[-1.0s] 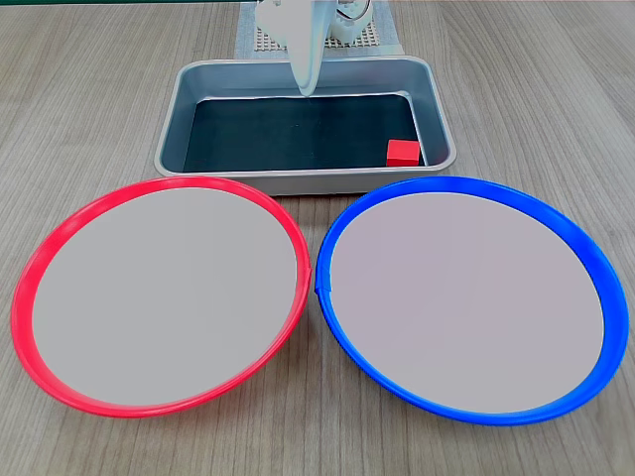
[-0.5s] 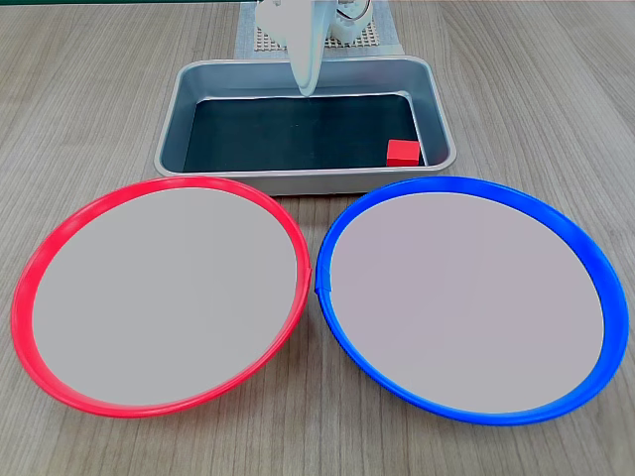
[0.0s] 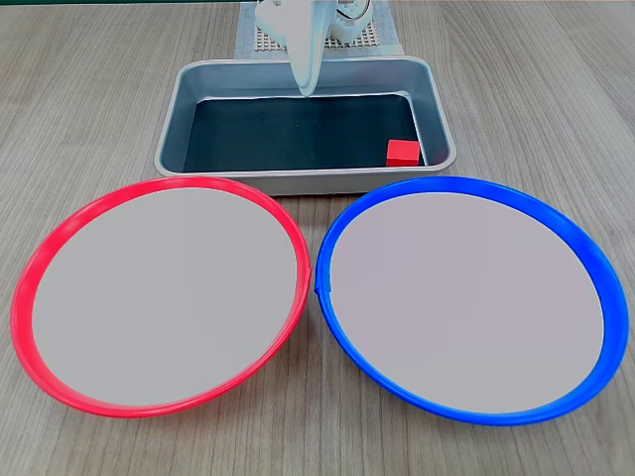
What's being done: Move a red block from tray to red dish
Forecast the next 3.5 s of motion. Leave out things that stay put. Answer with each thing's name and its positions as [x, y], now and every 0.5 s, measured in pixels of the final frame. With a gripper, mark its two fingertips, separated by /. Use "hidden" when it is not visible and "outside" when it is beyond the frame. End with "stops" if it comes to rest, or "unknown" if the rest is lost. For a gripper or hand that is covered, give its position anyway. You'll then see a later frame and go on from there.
red block: [403, 155] [403, 155] [403, 155] [401, 151] [354, 131] [195, 144] [185, 271] [182, 322]
white robot gripper: [305, 87]/[308, 94] [331, 20]/[332, 53] [394, 116]/[389, 102] [393, 164]/[393, 142] [339, 143]/[343, 120] [170, 131]/[184, 113] [160, 161]/[175, 144] [244, 129]/[251, 126]

